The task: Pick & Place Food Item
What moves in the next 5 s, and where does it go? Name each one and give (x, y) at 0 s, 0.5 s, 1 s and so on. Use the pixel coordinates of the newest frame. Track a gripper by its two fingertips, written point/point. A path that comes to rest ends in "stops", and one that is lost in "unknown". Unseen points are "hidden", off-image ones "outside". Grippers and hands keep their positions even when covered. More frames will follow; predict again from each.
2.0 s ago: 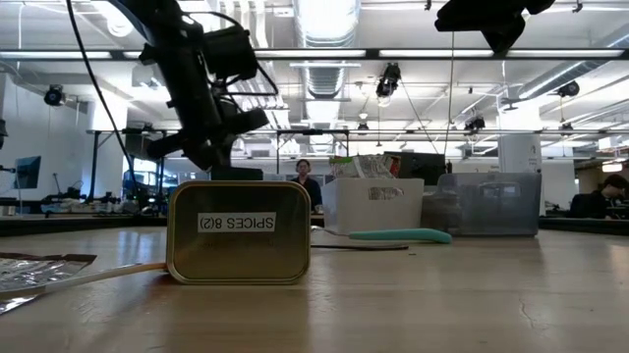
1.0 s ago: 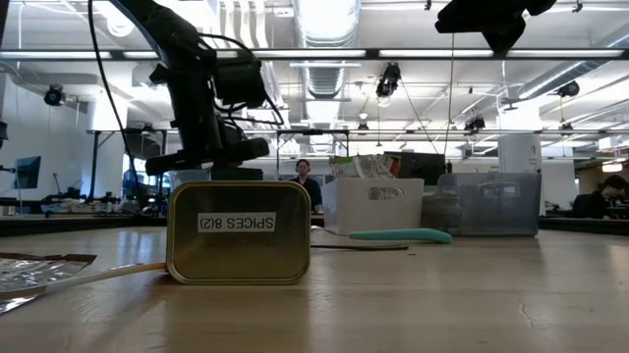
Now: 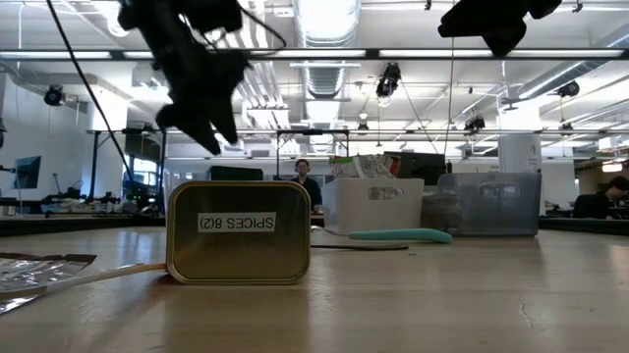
metal spoon: hidden hidden hidden hidden hidden hidden hidden (35, 209) (73, 167) (111, 125) (149, 83)
silver foil packet: (27, 276) (27, 276) (27, 276) (27, 276) (27, 276) (27, 276) (26, 268) (22, 252) (21, 263) (20, 274) (20, 285)
robot's left gripper: (219, 153)/(233, 142) (120, 123)/(83, 97) (12, 165)/outside outside outside outside outside (10, 197)/(10, 197) (117, 98)/(117, 98) (166, 63)/(166, 63) (161, 70)/(161, 70)

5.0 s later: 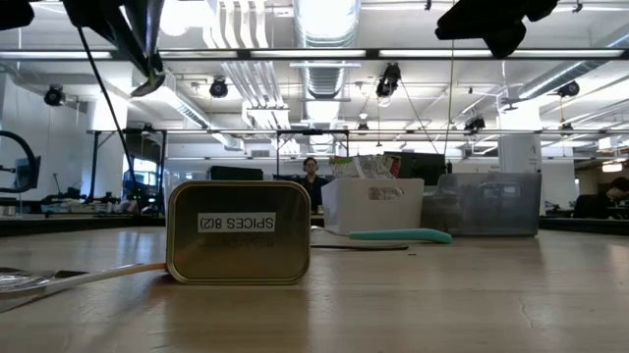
metal spoon: (149, 83) (159, 97) (169, 109) (181, 118) (176, 136) (193, 134) (204, 146) (222, 158) (222, 171) (223, 177) hidden
robot's left gripper: (161, 70)/(161, 70) (165, 98)/(165, 98) (180, 112)/(180, 112) (182, 116)/(182, 116) (176, 139)/(176, 139) (204, 132)/(204, 132) (210, 148)/(210, 148) (226, 157)/(226, 157) (223, 173)/(223, 173) (232, 179)/(232, 179) (223, 193)/(223, 193)

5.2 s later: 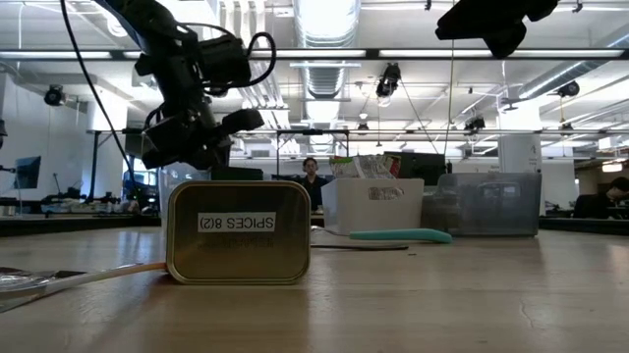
robot's left gripper: (224, 192)/(224, 192) (225, 199)/(225, 199) (214, 215)/(214, 215) (217, 216)/(217, 216) (218, 219)/(218, 219) (223, 218)/(223, 218) (222, 220)/(209, 222) (233, 206)/(206, 210) (243, 149)/(214, 157) (245, 135)/(225, 127) (256, 125)/(243, 110)

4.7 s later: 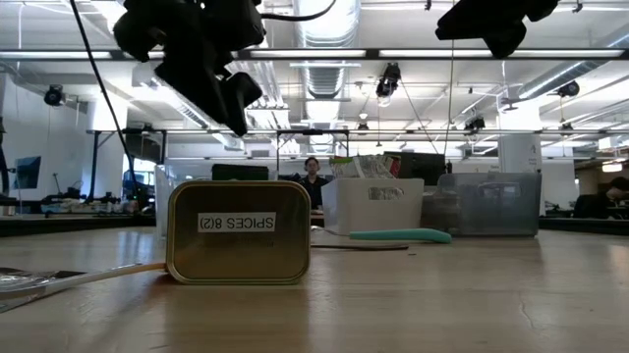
robot's left gripper: (243, 133)/(223, 121) (252, 126)/(252, 103) (255, 134)/(258, 113) (242, 150)/(236, 132) (176, 184)/(161, 177) (182, 202)/(176, 204) (198, 184)/(192, 177) (209, 177)/(206, 170) (234, 170)/(233, 154) (234, 193)/(234, 186) (238, 191)/(241, 185)

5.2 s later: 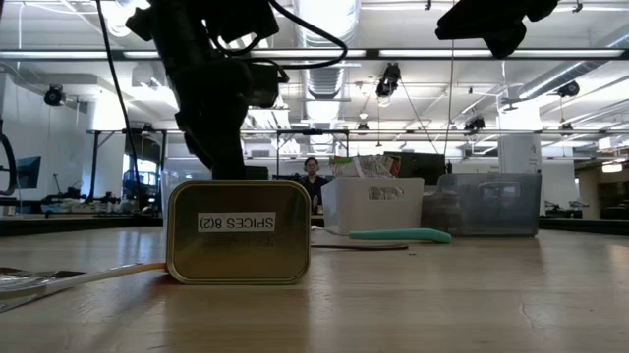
green spice tin: (241, 206) (241, 176) (242, 146) (248, 114) (255, 91) (251, 85) (254, 67) (268, 32) (272, 13) hidden hidden
robot's left gripper: (238, 190)/(241, 186) (233, 188)/(234, 182) (230, 146)/(229, 135) (248, 101)/(246, 86) (252, 83)/(249, 66) (248, 72)/(245, 54) (256, 58)/(253, 39) (262, 21)/outside (260, 10)/outside outside outside
robot's right gripper: (438, 31)/(436, 38) (438, 31)/(436, 37) (438, 31)/(436, 37) (429, 12)/(427, 19) outside (329, 43)/(329, 65) (267, 36)/(272, 72) (253, 24)/(255, 44) outside/(253, 5) outside outside

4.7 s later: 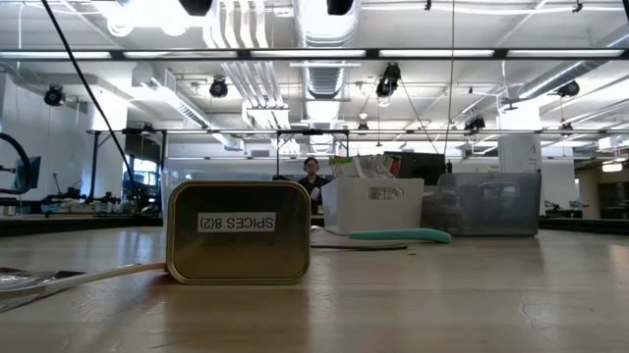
green spice tin: hidden hidden hidden hidden (222, 1) (226, 2) (234, 6) (316, 43) (398, 79) (442, 136) (466, 176)
robot's left gripper: outside outside outside (227, 2)/outside (218, 6)/outside (223, 8)/outside (222, 19)/outside (225, 41)/outside (189, 40)/outside (187, 47)/outside (188, 52)/outside
robot's right gripper: outside outside outside outside outside outside outside outside/(285, 14) (394, 72)/(399, 79) (468, 141)/(472, 143) (463, 165)/(463, 168)

